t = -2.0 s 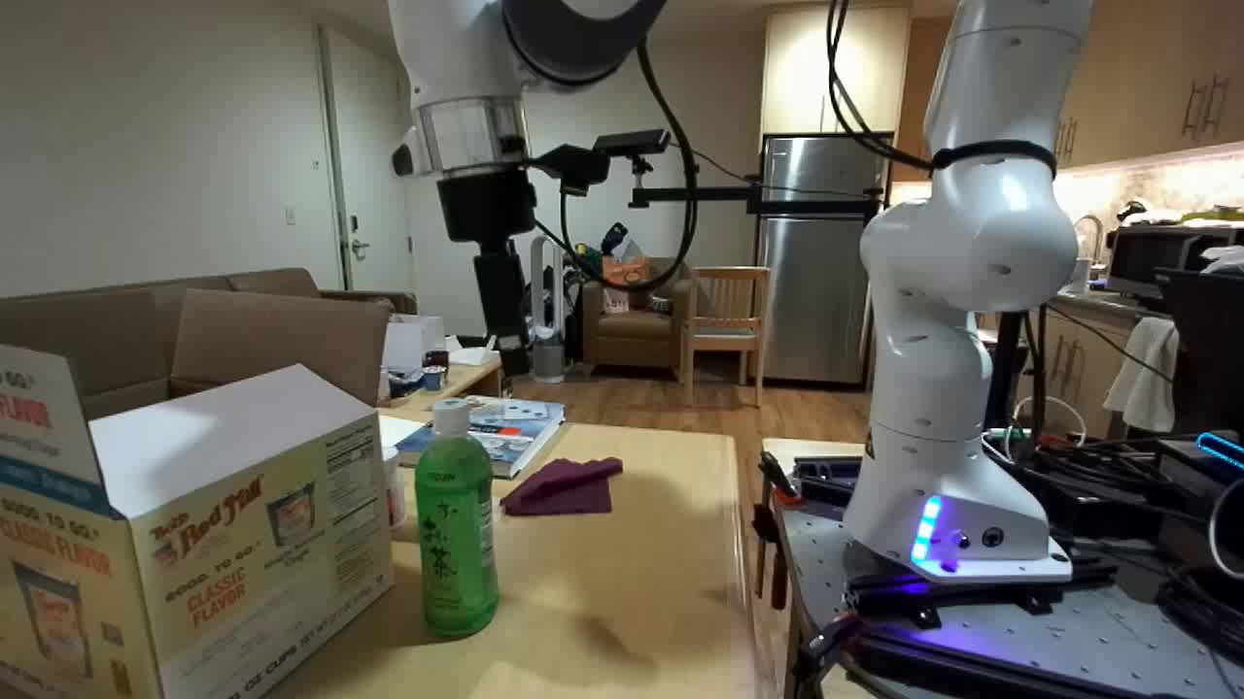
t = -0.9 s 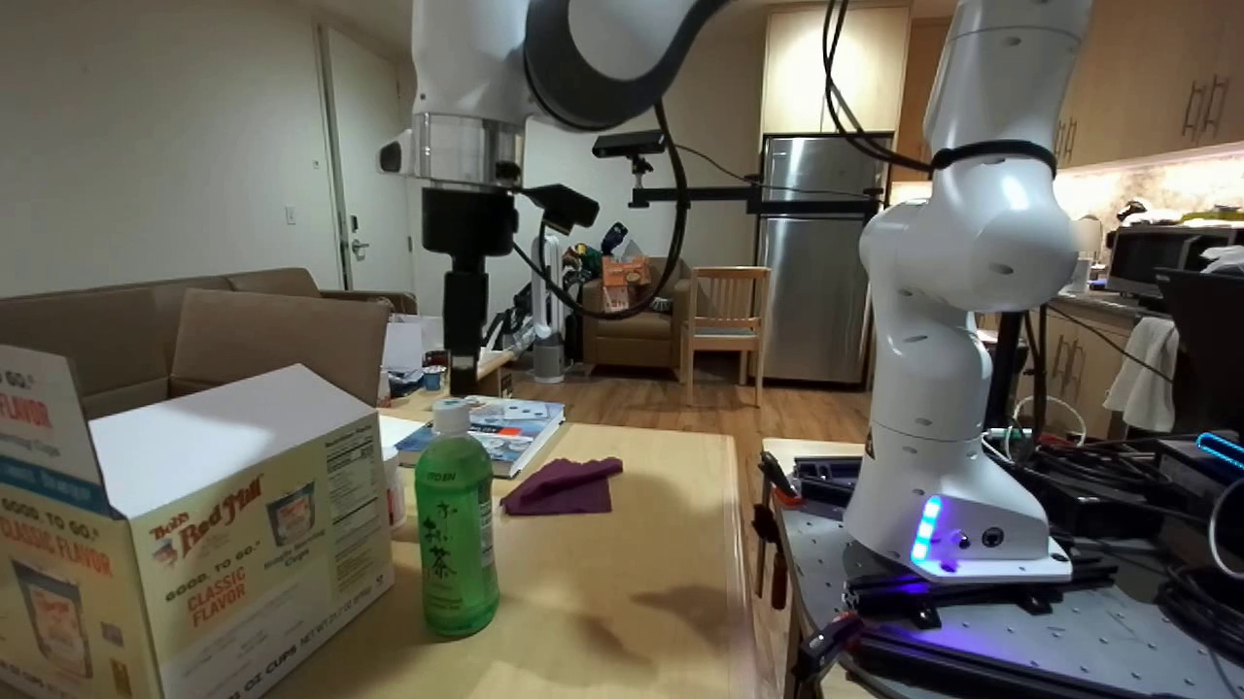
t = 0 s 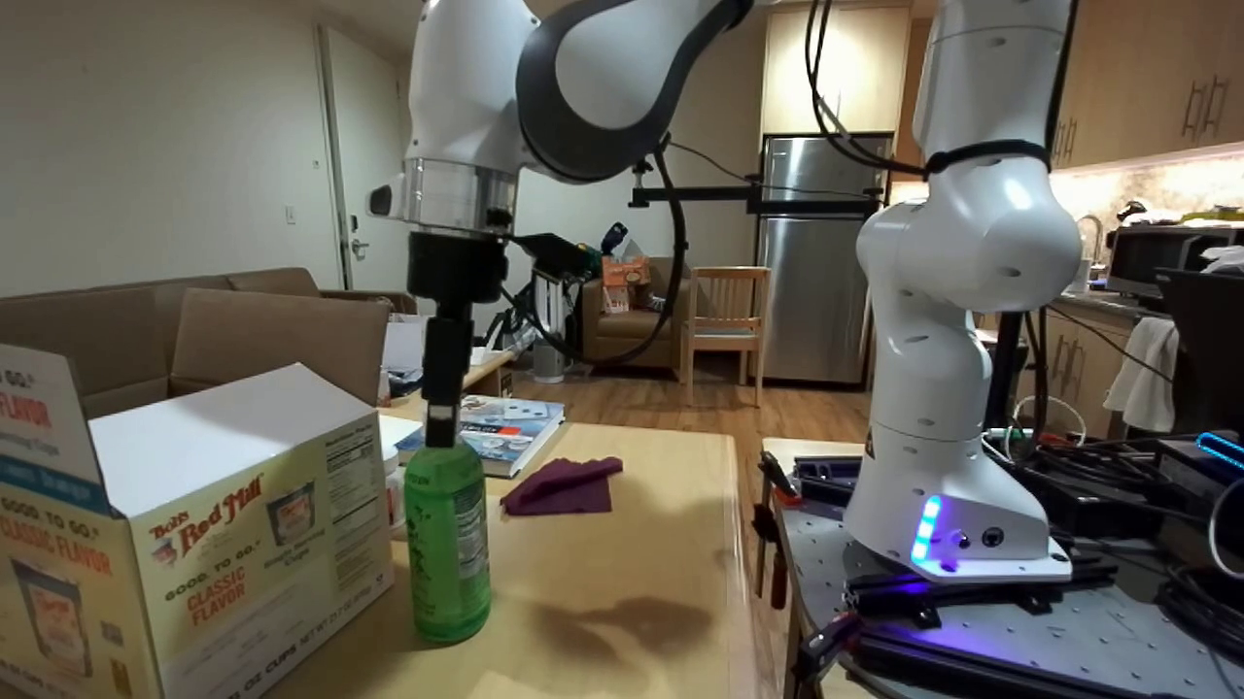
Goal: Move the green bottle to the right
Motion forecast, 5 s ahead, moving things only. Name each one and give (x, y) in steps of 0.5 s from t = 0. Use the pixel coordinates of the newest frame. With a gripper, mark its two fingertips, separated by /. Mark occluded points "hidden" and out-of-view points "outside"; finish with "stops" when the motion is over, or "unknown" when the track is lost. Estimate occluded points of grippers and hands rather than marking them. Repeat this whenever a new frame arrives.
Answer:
green bottle: (447, 534) (447, 534) (447, 534) (447, 534) (447, 534) (447, 534) (447, 534) (447, 531) (482, 516) (490, 518) (516, 514)
black robot gripper: (439, 447)/(445, 414) (448, 450)/(452, 415) (449, 450)/(453, 415) (455, 463)/(459, 426) (432, 454)/(440, 420) (432, 451)/(439, 418) (443, 449)/(449, 421) (441, 440)/(443, 428) (468, 429)/(466, 417) (480, 410)/(469, 404) (502, 391)/(482, 390)

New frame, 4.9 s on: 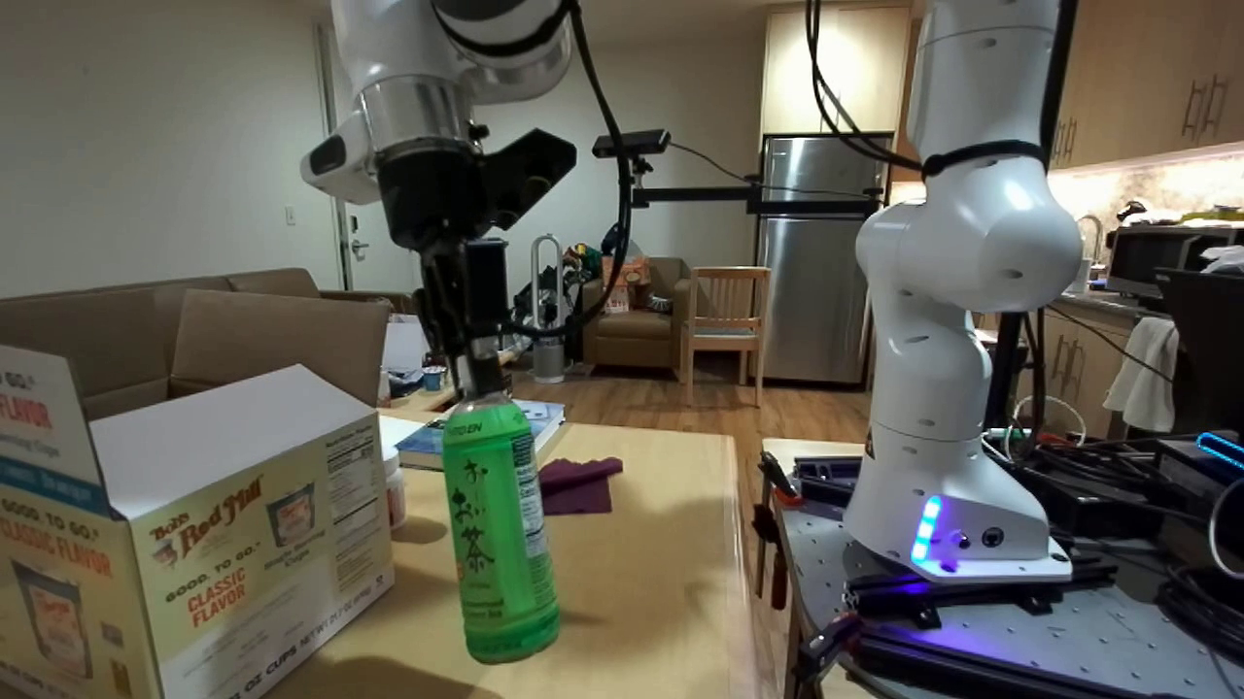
green bottle: (498, 518) (634, 483) (699, 436) (696, 396) (665, 361) (622, 357) (592, 354) (587, 337) (581, 319) (587, 319) (598, 325)
black robot gripper: (490, 394)/(470, 392) (579, 368)/(556, 378) (630, 335)/(608, 350) (645, 310)/(621, 325) (643, 279)/(615, 291) (623, 279)/(595, 284) (604, 283)/(582, 281) (593, 273)/(583, 271) (582, 263)/(585, 261) (585, 265)/(594, 262) (592, 272)/(605, 268)

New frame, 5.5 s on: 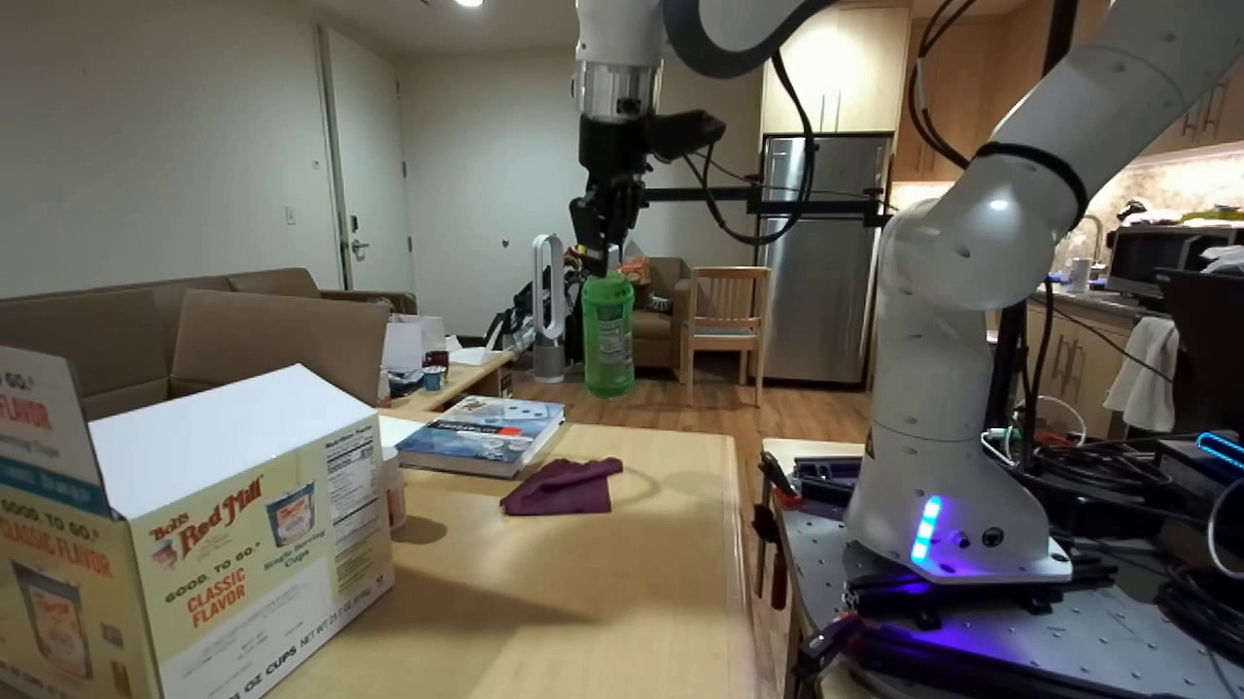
green bottle: (608, 330) (608, 343) (605, 364) (603, 371) (614, 383) (613, 391) (612, 392) (615, 395) (630, 410) (643, 416) (656, 422)
black robot gripper: (599, 278)/(616, 274) (597, 291)/(618, 287) (592, 313)/(613, 308) (591, 320)/(610, 314) (598, 327)/(621, 320) (597, 330)/(624, 322) (597, 330)/(624, 322) (600, 333)/(626, 325) (614, 347)/(637, 339) (630, 354)/(649, 346) (645, 362)/(661, 354)

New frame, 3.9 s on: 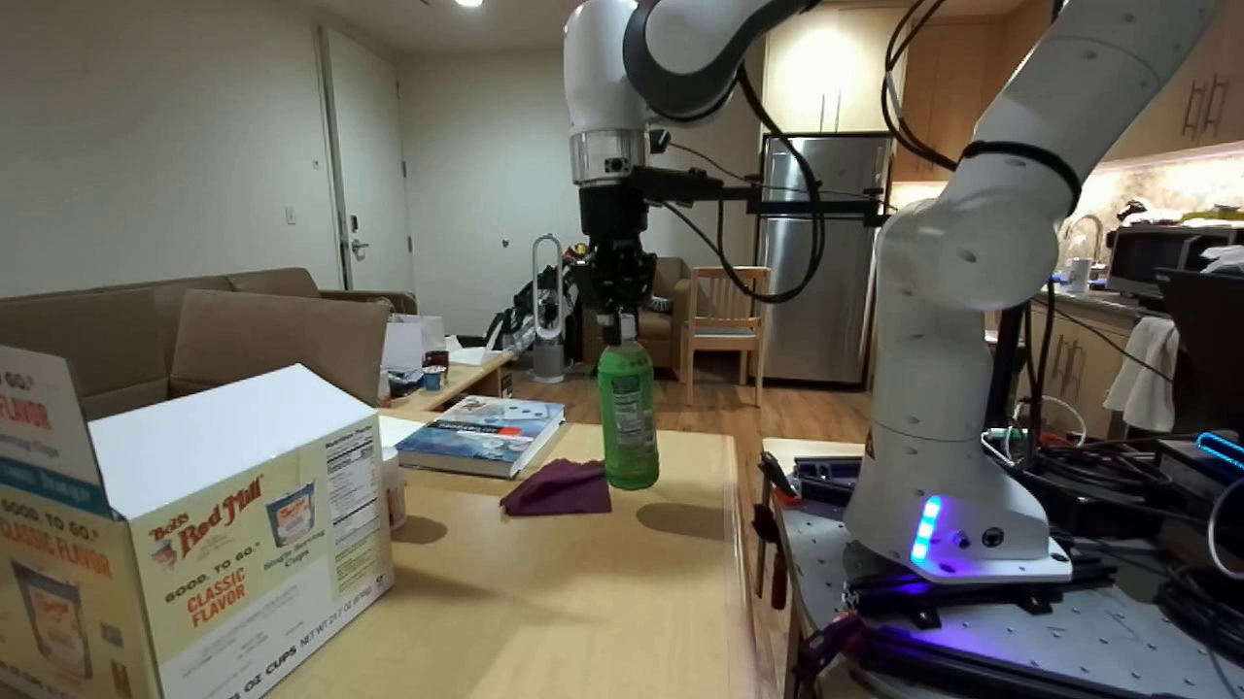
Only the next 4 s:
green bottle: (628, 410) (641, 415) (654, 421) (665, 425) (667, 421) (672, 420) (680, 421) stops
black robot gripper: (612, 346)/(636, 338) (628, 353)/(647, 345) (643, 361)/(659, 353) (656, 366)/(669, 359) (658, 362)/(671, 355) (662, 361)/(675, 355) (665, 364)/(678, 354) (659, 357)/(674, 342) (653, 346)/(669, 332)

